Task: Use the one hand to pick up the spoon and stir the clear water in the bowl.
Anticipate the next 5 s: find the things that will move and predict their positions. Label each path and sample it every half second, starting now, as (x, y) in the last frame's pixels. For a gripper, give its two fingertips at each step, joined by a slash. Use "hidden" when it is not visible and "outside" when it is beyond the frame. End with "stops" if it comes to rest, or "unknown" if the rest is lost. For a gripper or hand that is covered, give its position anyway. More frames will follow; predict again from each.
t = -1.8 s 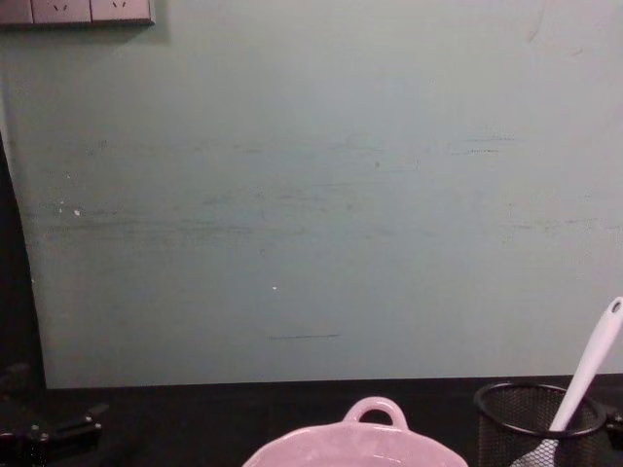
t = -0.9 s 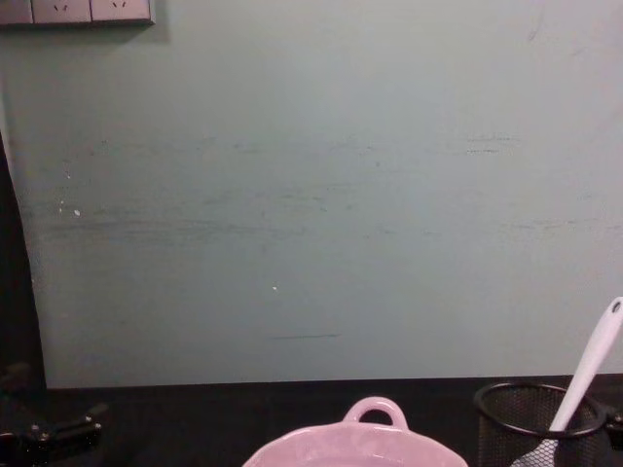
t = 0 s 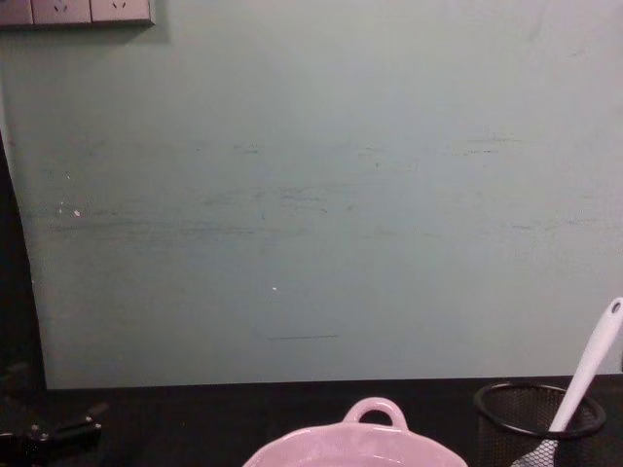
white silicone spatula: (567, 412) (567, 412) (567, 412) (567, 412) (568, 409) (562, 337) (548, 255) (512, 253) (475, 251) (412, 270) (334, 381)
robot's right gripper: outside (581, 310)/outside (570, 293)/(607, 341) (578, 300)/(598, 323) (601, 301)/(608, 306) (572, 222)/(580, 224) (531, 137)/(539, 136) (531, 140)/(539, 139) (525, 128)/(533, 127) (389, 149)/(397, 148) (308, 262)/(316, 259)

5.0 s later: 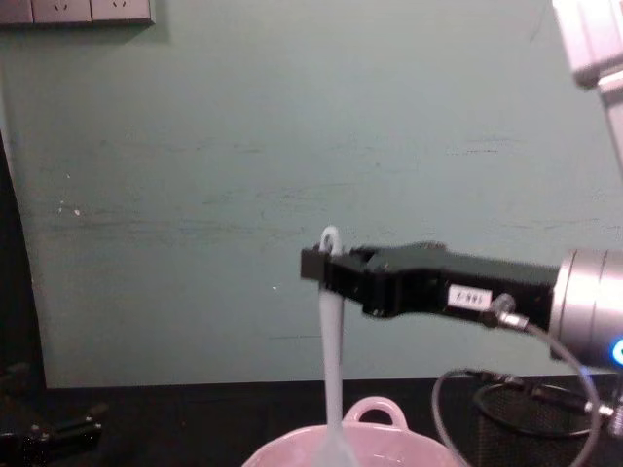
white silicone spatula: (334, 381) (301, 394) (348, 380) (388, 393) (351, 397) (295, 397) (339, 398) (383, 399) (331, 399) (305, 393) (358, 384)
robot's right gripper: (308, 262)/(316, 259) (264, 284)/(272, 281) (325, 263)/(332, 261) (375, 274)/(383, 271) (318, 275)/(326, 272) (278, 273)/(286, 271) (344, 260)/(351, 259) (379, 273)/(387, 271) (305, 281)/(313, 279) (272, 272)/(281, 270) (355, 270)/(363, 268)

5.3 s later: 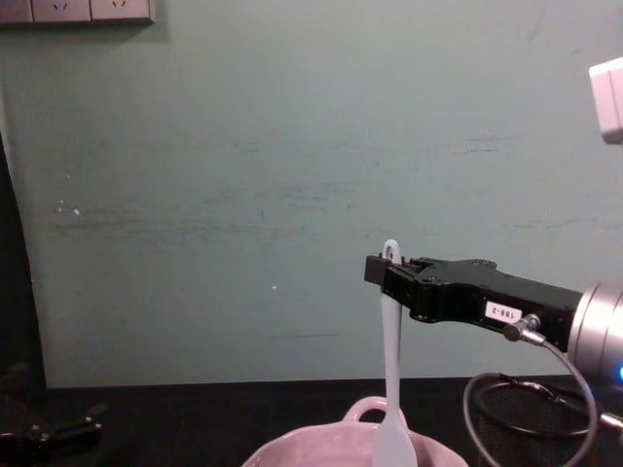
white silicone spatula: (392, 381) (329, 416) (345, 409) (362, 402) (370, 395) (347, 391) (323, 387) (368, 391) (330, 425) (297, 407) (334, 392)
robot's right gripper: (373, 266)/(381, 263) (310, 284)/(318, 281) (268, 277)/(277, 274) (343, 268)/(351, 266) (343, 278)/(351, 276) (280, 285)/(289, 282) (300, 270)/(308, 268) (363, 270)/(371, 268) (312, 289)/(321, 287) (247, 277)/(257, 274) (309, 271)/(317, 269)

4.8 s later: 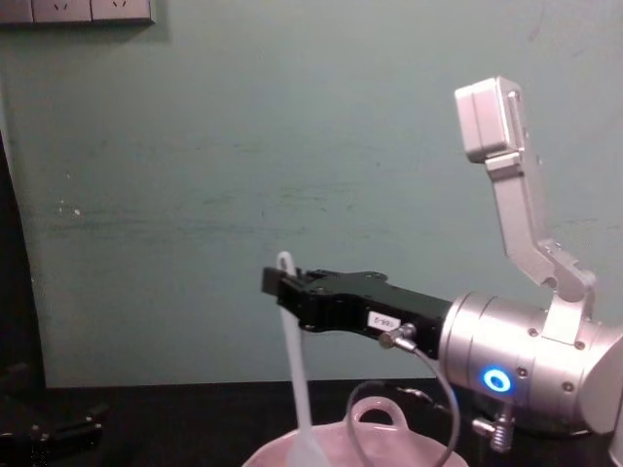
white silicone spatula: (301, 396) (384, 385) (346, 418) (349, 407) (352, 396) (355, 384) (416, 373) (477, 361) (538, 349) (550, 389) (567, 406)
robot's right gripper: (271, 277)/(280, 275) (358, 269)/(366, 267) (316, 287)/(324, 284) (254, 279)/(263, 276) (327, 270)/(336, 268) (330, 262)/(339, 260) (401, 132)/(410, 131) (523, 128)/(532, 127) (529, 229)/(537, 229) (559, 277)/(566, 281) (586, 287)/(604, 299)

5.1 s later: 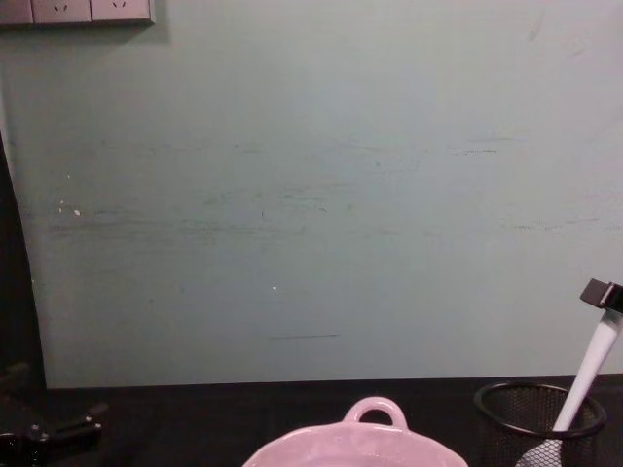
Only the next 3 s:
robot's right gripper: (592, 291)/(614, 306) (606, 312)/outside outside outside (611, 398)/outside stops

